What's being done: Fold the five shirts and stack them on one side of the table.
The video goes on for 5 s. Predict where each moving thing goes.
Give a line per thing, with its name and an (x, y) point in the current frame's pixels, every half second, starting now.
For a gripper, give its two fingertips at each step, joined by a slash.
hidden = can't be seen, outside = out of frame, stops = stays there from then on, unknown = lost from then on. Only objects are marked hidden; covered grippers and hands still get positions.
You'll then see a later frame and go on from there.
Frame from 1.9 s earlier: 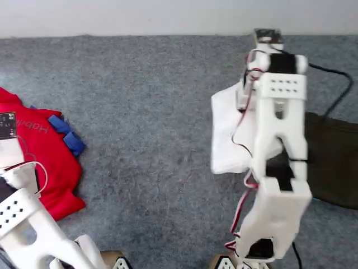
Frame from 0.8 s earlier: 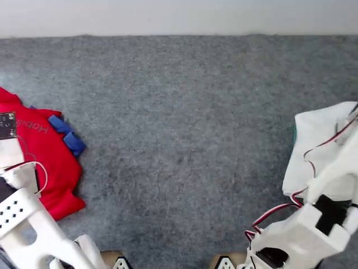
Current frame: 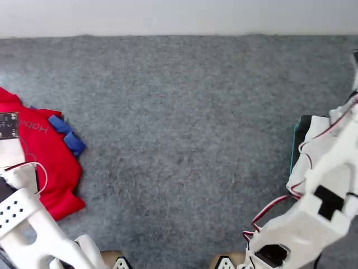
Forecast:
red shirt: (34, 154) (34, 154) (34, 154) (34, 154) (35, 154) (42, 132) (99, 118) (146, 121) (150, 127) stops
left gripper: (29, 174)/(35, 175) (29, 173)/(34, 174) (28, 170)/(35, 172) (49, 183)/(67, 192) (68, 189)/(78, 195) (86, 141)/(93, 145) (138, 117)/(143, 120) (169, 112)/(179, 120) (113, 114)/(125, 121) (65, 125)/(79, 130) (45, 136)/(62, 140)
right gripper: (338, 130)/(351, 134) (302, 123)/(318, 126) (292, 126)/(308, 127) (281, 160)/(298, 160) (282, 160)/(299, 159) (283, 161)/(300, 160) (281, 165)/(298, 164) (280, 168)/(297, 166) (259, 169)/(275, 165) (228, 163)/(243, 157) (198, 161)/(213, 152)

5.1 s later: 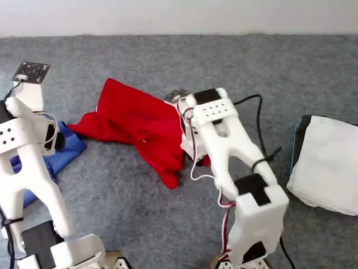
red shirt: (149, 128) (149, 128) (154, 124) (162, 122) (169, 120) (170, 119) stops
left gripper: (45, 137)/(62, 141) (45, 137)/(62, 141) (67, 131)/(83, 136) (128, 150)/(142, 159) (172, 161)/(184, 173) (145, 145)/(155, 150) (144, 129)/(157, 136) (169, 156)/(182, 166) (144, 127)/(153, 133) (134, 107)/(145, 114) (178, 141)/(190, 151)
right gripper: (194, 163)/(209, 154) (193, 157)/(200, 154) (213, 112)/(218, 109) (240, 108)/(244, 106) (262, 106)/(266, 103) (267, 108)/(271, 105) stops

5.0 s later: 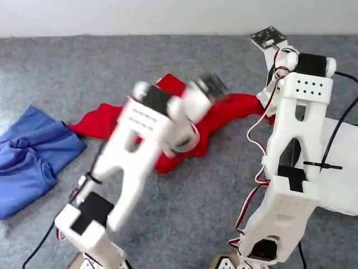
red shirt: (172, 119) (172, 119) (169, 117) (169, 117) (169, 117) (169, 117) (169, 116) (167, 121) (163, 135) (159, 149) (164, 152)
left gripper: (178, 141)/(190, 151) (161, 159)/(170, 168) (139, 142)/(149, 149) (141, 146)/(152, 153) (143, 150)/(155, 158) (144, 146)/(154, 153) (145, 140)/(152, 144) (126, 127)/(131, 131) (78, 105)/(81, 108) (29, 83)/(32, 85) (25, 67)/(28, 69)
right gripper: (266, 108)/(270, 105) (266, 108)/(270, 105) (266, 108)/(270, 105) (266, 108)/(270, 105) (266, 108)/(270, 105) (266, 108)/(270, 105) (266, 108)/(270, 105) (277, 110)/(281, 107) (304, 113)/(309, 111) (331, 117)/(337, 115) (331, 115)/(337, 113)

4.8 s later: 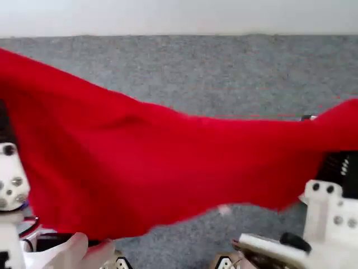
red shirt: (157, 157) (175, 145) (185, 137) (190, 137) (193, 140) (192, 142) (192, 144) (192, 144) (192, 144) (191, 146) (190, 148)
left gripper: (0, 70)/(2, 72) (62, 62)/(66, 65) (102, 55)/(107, 59) (105, 54)/(114, 62) (105, 58)/(119, 71) (123, 73)/(138, 84) (141, 86)/(155, 94) (147, 87)/(161, 94) (153, 89)/(167, 94) (158, 95)/(169, 98) (162, 103)/(168, 105)
right gripper: (347, 119)/(354, 118) (307, 110)/(312, 107) (278, 88)/(283, 84) (264, 70)/(269, 67) (256, 74)/(260, 71) (251, 100)/(256, 97) (251, 117)/(255, 114) (251, 122)/(256, 119) (252, 127)/(256, 124) (250, 139)/(255, 136) (248, 155)/(253, 152)

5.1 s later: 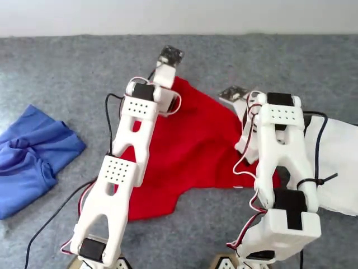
red shirt: (190, 149) (185, 154) stops
left gripper: (163, 104)/(168, 106) (159, 93)/(165, 96) (157, 86)/(162, 89) (164, 98)/(170, 101) (164, 99)/(174, 104) (161, 95)/(175, 100) (150, 81)/(165, 87) (126, 121)/(141, 129) (122, 176)/(136, 186) (129, 198)/(143, 210) (126, 207)/(140, 219)
right gripper: (248, 159)/(252, 155) (256, 176)/(260, 173) (261, 178)/(266, 175) (258, 177)/(263, 174) (257, 177)/(263, 173) (256, 176)/(268, 170) (260, 163)/(274, 156) (261, 129)/(276, 122) (264, 121)/(280, 114) (261, 149)/(277, 143) (257, 168)/(273, 162)

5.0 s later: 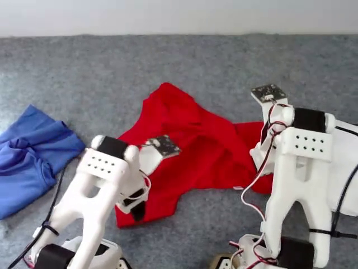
red shirt: (185, 154) (185, 154) (186, 152) (188, 148) (192, 143) (196, 140) stops
left gripper: (126, 207)/(140, 219) (129, 211)/(140, 220) (131, 204)/(140, 211) (133, 181)/(139, 185) (131, 168)/(136, 171) (124, 168)/(129, 172) (118, 167)/(123, 170) (112, 166)/(117, 168) stops
right gripper: (257, 168)/(273, 162) (257, 168)/(273, 162) (255, 167)/(271, 161) (250, 163)/(265, 157) (245, 152)/(259, 146) (242, 136)/(254, 131) (240, 149)/(253, 143) (238, 162)/(252, 156) (237, 167)/(249, 160) (236, 170)/(246, 161) (235, 171)/(244, 162)

